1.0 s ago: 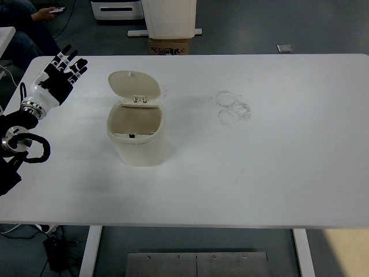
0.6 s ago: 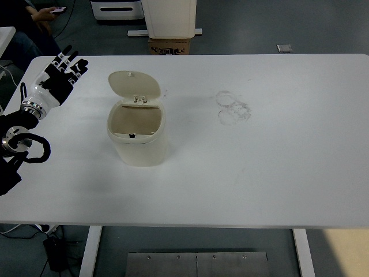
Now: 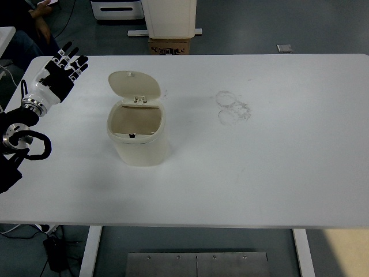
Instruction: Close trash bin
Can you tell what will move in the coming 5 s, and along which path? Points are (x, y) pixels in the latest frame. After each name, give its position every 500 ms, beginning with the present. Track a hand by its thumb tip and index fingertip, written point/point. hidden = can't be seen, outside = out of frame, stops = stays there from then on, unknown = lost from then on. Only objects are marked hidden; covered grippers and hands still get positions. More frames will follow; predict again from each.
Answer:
cream trash bin lid: (134, 85) (134, 85) (134, 85) (134, 85) (134, 85) (134, 85) (134, 85) (134, 85) (133, 94) (135, 104) (136, 114)
black and white robot hand: (86, 57)/(88, 65) (76, 37)/(80, 46) (76, 33)/(75, 23) (88, 30)/(88, 17) (96, 45)/(94, 25) (115, 86)/(132, 38) (114, 89)/(139, 42) (112, 99)/(138, 55) (118, 120)/(148, 79) (122, 135)/(153, 95) (121, 149)/(153, 110)

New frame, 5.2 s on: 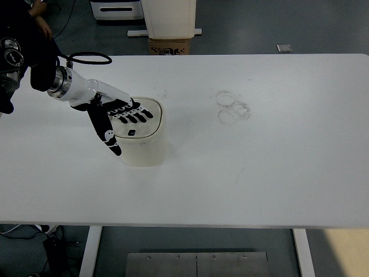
black and white robot hand: (120, 155)/(153, 117) (120, 153)/(153, 116) (119, 149)/(153, 111) (113, 149)/(148, 112) (108, 158)/(144, 122) (109, 152)/(146, 115) (112, 112)/(142, 71) (114, 44)/(122, 13) (109, 21)/(103, 21) (106, 46)/(100, 54) (107, 54)/(101, 62)

